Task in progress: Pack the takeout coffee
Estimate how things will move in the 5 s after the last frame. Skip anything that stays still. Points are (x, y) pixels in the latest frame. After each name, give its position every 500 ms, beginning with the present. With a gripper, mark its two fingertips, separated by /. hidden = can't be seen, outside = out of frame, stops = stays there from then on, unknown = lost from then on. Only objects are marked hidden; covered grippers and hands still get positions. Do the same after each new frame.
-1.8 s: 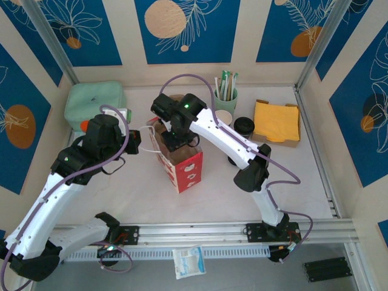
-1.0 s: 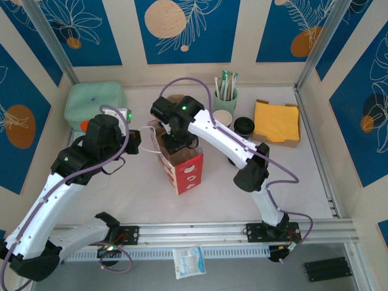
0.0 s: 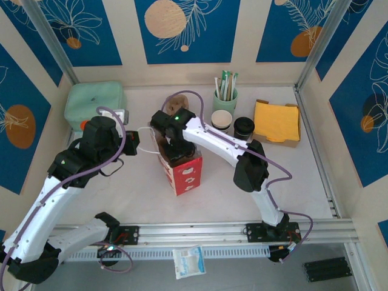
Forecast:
robot's left gripper: (136, 134)/(136, 134) (136, 134)/(136, 134) (137, 135)/(137, 135) (137, 139)/(138, 139) (139, 139)/(141, 139) (138, 139)/(143, 139) (134, 136)/(146, 135) (132, 134)/(148, 134) (130, 127)/(150, 127) (128, 123)/(152, 123) (130, 116)/(153, 117)
robot's right gripper: (177, 160)/(183, 157) (178, 166)/(185, 163) (177, 171)/(187, 166) (173, 172)/(187, 166) (169, 164)/(184, 158) (163, 156)/(179, 150) (161, 154)/(176, 146) (163, 156)/(179, 148) (163, 151)/(179, 142) (164, 147)/(181, 138) (169, 137)/(186, 128)

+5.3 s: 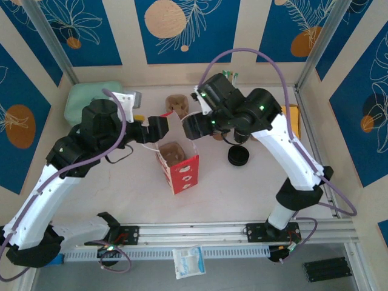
robot's left gripper: (145, 118)/(167, 120) (164, 116)/(187, 122) (165, 115)/(189, 122) (168, 115)/(191, 123) stops
robot's right gripper: (190, 129)/(208, 122) (226, 125)/(244, 125) (239, 123)/(256, 125) (239, 120)/(255, 120) (240, 124)/(256, 123) (239, 126)/(255, 125) (239, 126)/(255, 125) (238, 126)/(255, 126) (239, 127)/(253, 127) (240, 124)/(254, 124) (240, 122)/(254, 122)

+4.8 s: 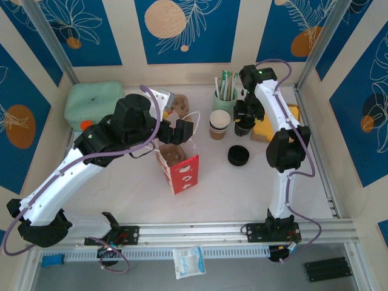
black lidded coffee cup: (244, 124) (244, 125) (238, 127) (230, 126) (219, 125) (205, 125) (191, 125) (182, 128) (174, 132) (171, 138) (172, 145)
robot's left gripper: (168, 115)/(192, 124) (168, 115)/(191, 124) (158, 118)/(182, 127) (139, 127)/(164, 134) (129, 134)/(155, 141) (126, 136)/(153, 141) (121, 138)/(148, 141) (120, 132)/(147, 134) (132, 128)/(147, 129) (141, 130)/(142, 130) (143, 132)/(144, 132)
robot's right gripper: (240, 121)/(254, 121) (240, 123)/(254, 122) (235, 128)/(250, 126) (227, 131)/(243, 129) (223, 123)/(241, 119) (219, 120)/(237, 116) (199, 130)/(215, 124) (178, 136)/(194, 128) (174, 137)/(189, 129) (170, 143)/(185, 136) (169, 149)/(183, 142)

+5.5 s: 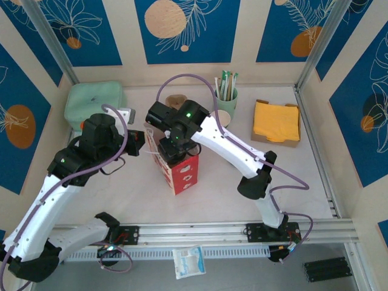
robot's left gripper: (143, 134)/(144, 134) (142, 136)/(143, 136) (143, 136)/(143, 136) (143, 136)/(143, 136) (142, 138)/(143, 138) (138, 139)/(138, 139) stops
robot's right gripper: (170, 154)/(184, 147) (171, 159)/(185, 151) (171, 161)/(184, 154) (170, 163)/(183, 156) (172, 165)/(185, 158) (172, 164)/(185, 157) (177, 169)/(189, 161) stops

